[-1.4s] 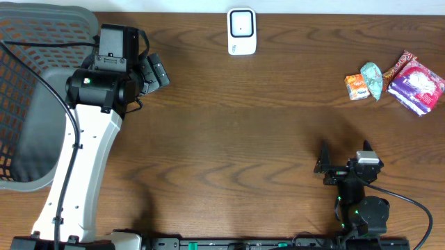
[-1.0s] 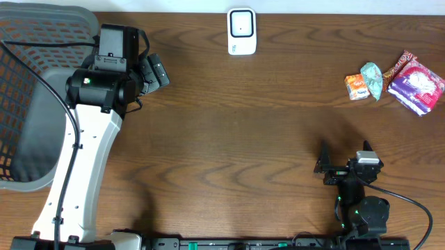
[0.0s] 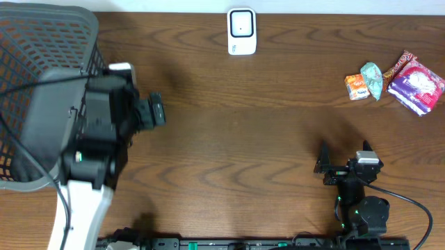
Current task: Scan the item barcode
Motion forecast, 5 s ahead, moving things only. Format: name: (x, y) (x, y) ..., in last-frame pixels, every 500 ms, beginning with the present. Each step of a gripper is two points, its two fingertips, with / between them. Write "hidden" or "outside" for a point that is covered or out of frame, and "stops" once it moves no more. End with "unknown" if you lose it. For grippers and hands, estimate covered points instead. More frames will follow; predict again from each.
robot's left gripper: (118, 97)/(158, 96) (124, 133)/(164, 140) (125, 133)/(164, 139) (116, 134)/(155, 136) (117, 141)/(154, 142) stops

